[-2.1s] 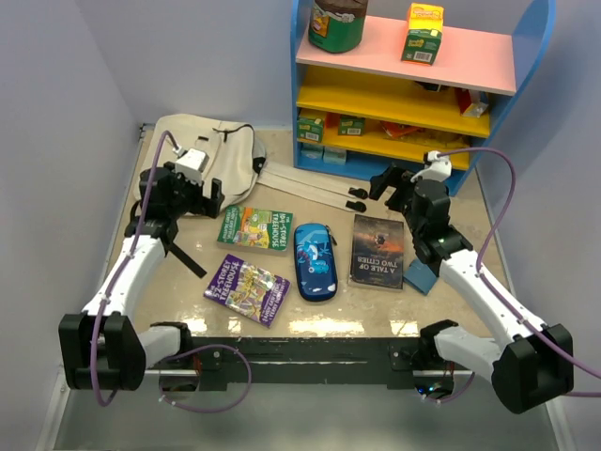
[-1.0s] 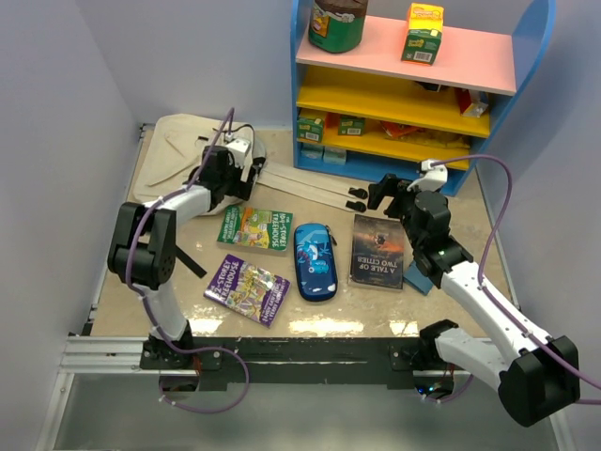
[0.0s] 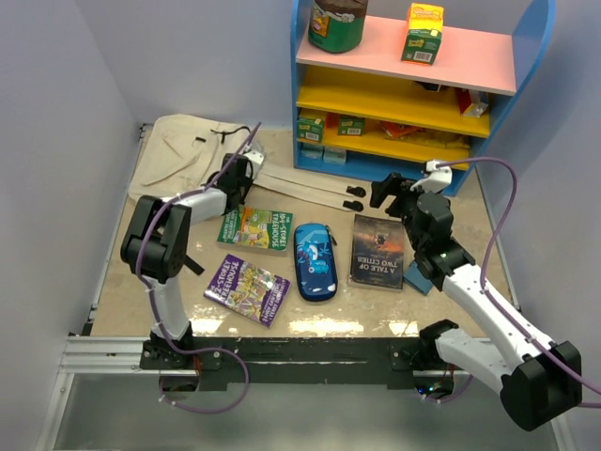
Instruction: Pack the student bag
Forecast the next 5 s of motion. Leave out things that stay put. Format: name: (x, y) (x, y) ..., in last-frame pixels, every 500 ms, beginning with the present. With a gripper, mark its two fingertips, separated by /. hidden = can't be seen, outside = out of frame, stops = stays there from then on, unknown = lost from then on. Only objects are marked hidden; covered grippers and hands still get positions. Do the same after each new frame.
cream canvas backpack: (193, 165) (207, 167) (212, 200) (228, 224) (247, 240) (244, 241) (244, 242) (245, 242) (246, 242) (250, 243) (256, 243)
robot's left gripper: (234, 189)/(235, 190) (221, 148)/(222, 149) (220, 199)/(221, 199) (275, 252)/(278, 257) (280, 226)/(293, 257) (229, 192)/(252, 210) (229, 194)/(245, 208) (241, 190)/(253, 210) (255, 203)/(256, 207) (250, 209)/(250, 209) (252, 198)/(255, 211)
robot's right gripper: (374, 182)/(403, 188) (378, 181)/(405, 186) (374, 181)/(402, 186) (351, 199)/(381, 204) (329, 204)/(358, 208) (290, 221)/(319, 219) (297, 227)/(304, 226) (306, 229)/(306, 229) (308, 230)/(309, 230) (318, 229)/(318, 229) (320, 228)/(321, 228)

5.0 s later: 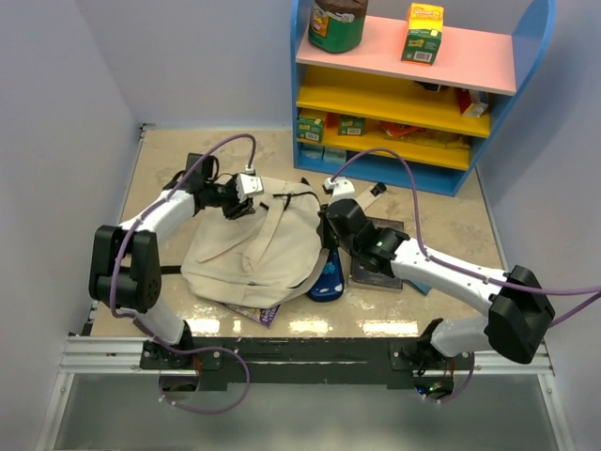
robot's left gripper: (252, 198)/(255, 211) (266, 198)/(267, 213) (268, 202)/(268, 210) (269, 208)/(269, 208) (261, 212)/(261, 212) (258, 212)/(260, 223) (264, 208)/(266, 222) (265, 215)/(265, 216) (262, 220)/(262, 220) (261, 227)/(261, 227) (260, 228)/(260, 229)
robot's right gripper: (320, 228)/(321, 228) (320, 229)/(320, 229) (319, 229)/(319, 229) (320, 230)/(320, 229) (324, 208)/(350, 206) (282, 192)/(308, 191) (277, 194)/(301, 195) (280, 201)/(304, 202) (271, 199)/(294, 201) (267, 215)/(285, 218) (270, 216)/(275, 217)

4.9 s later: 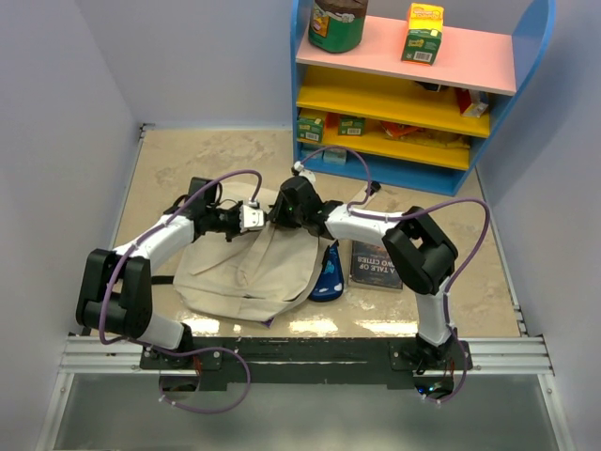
robot's left gripper: (260, 228)/(260, 229) (259, 229)/(259, 230) (251, 244)/(251, 244) (233, 269)/(232, 273) (242, 217)/(248, 239) (246, 222)/(252, 243) (248, 228)/(248, 229) (240, 218)/(240, 218) stops
robot's right gripper: (270, 216)/(275, 217) (271, 215)/(275, 216) (273, 214)/(276, 215) (275, 213)/(278, 214) (278, 214)/(281, 215) (278, 215)/(280, 215) (280, 214)/(282, 214) (281, 215)/(283, 216) (301, 194)/(325, 201) (403, 224)/(429, 244) (411, 248)/(436, 264)

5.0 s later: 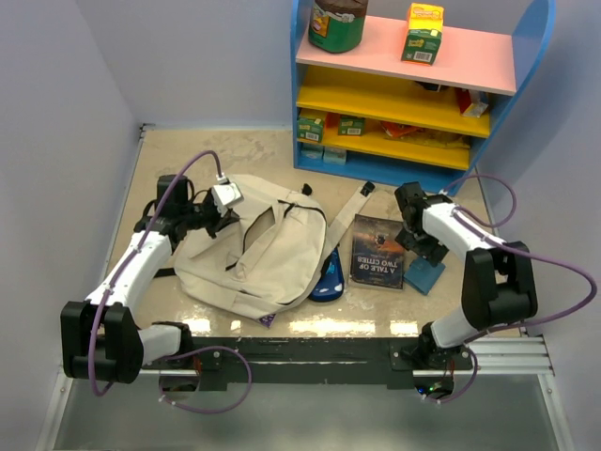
small teal wallet: (424, 273) (425, 275) (404, 255) (354, 207) (285, 223) (261, 240) (256, 244) (265, 237) (263, 236) (261, 235) hidden
robot's right gripper: (411, 250)/(435, 264) (417, 262)/(425, 266) (423, 251)/(424, 251) (356, 192)/(356, 192) (264, 202)/(264, 202) (264, 230)/(264, 231) (258, 227)/(258, 227) (257, 215)/(280, 220) (273, 234)/(277, 234) (280, 248)/(280, 248) (261, 236)/(261, 236)

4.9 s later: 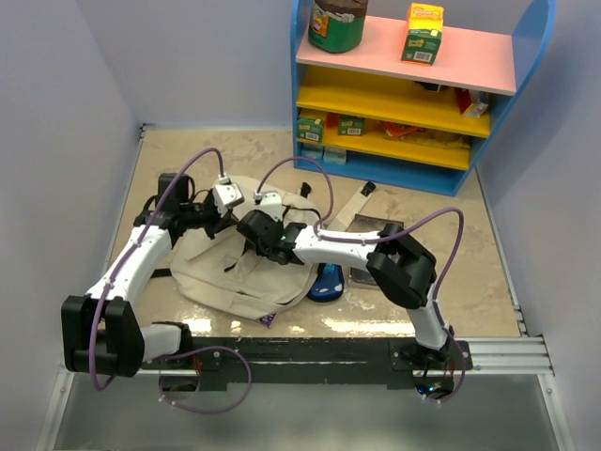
cream canvas backpack: (247, 248) (247, 249) (247, 250) (247, 250) (247, 250) (247, 250) (247, 250) (247, 250) (247, 250) (245, 256) (241, 268)
robot's left gripper: (238, 220)/(238, 221) (237, 222)/(238, 223) (236, 220)/(240, 230) (232, 253)/(232, 261) (234, 266)/(233, 275) (233, 269)/(233, 269) (239, 246)/(239, 246) (239, 247)/(239, 248) (240, 249)/(240, 249) (243, 233)/(243, 233) (243, 207)/(243, 207)
robot's right gripper: (266, 241)/(266, 241) (250, 225)/(250, 225) (264, 220)/(279, 221) (265, 244)/(285, 244) (261, 250)/(281, 249) (260, 251)/(280, 251) (247, 274)/(272, 269) (231, 268)/(254, 263) (240, 273)/(244, 272) (238, 281)/(238, 281) (235, 290)/(235, 290)

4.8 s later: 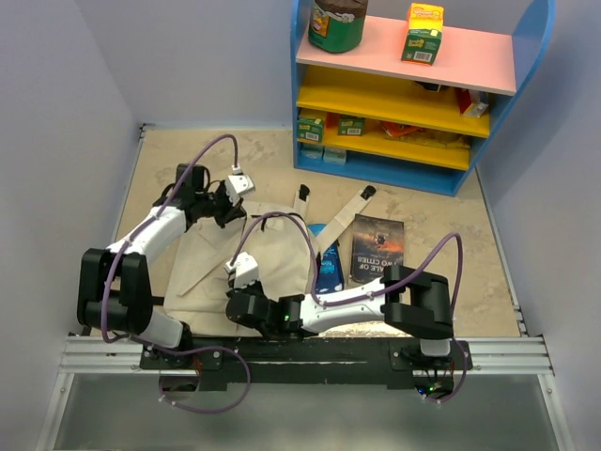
cream canvas backpack: (240, 269) (242, 265) (242, 263) (241, 261) (237, 254) (234, 241) (235, 242) (235, 243) (229, 239) stops
blue pencil case: (323, 263) (323, 263) (323, 263) (323, 263) (322, 263) (321, 264) (321, 264) (321, 264) (321, 270) (319, 282) (318, 284)
robot's left gripper: (244, 212)/(245, 212) (232, 193)/(241, 205) (224, 214)/(240, 241) (235, 240)/(235, 241) (229, 217)/(229, 217) (226, 200)/(227, 200) (226, 215)/(226, 215) (226, 215)/(226, 215) (226, 192)/(226, 192) (221, 213)/(226, 219) (216, 195)/(228, 220)
robot's right gripper: (233, 293)/(234, 293) (232, 267)/(254, 259) (271, 212)/(297, 208) (289, 216)/(295, 214) (300, 224)/(300, 224) (268, 271)/(268, 271) (288, 193)/(311, 192) (292, 213)/(292, 213) (270, 229)/(270, 229) (257, 267)/(267, 264) (272, 237)/(286, 234)

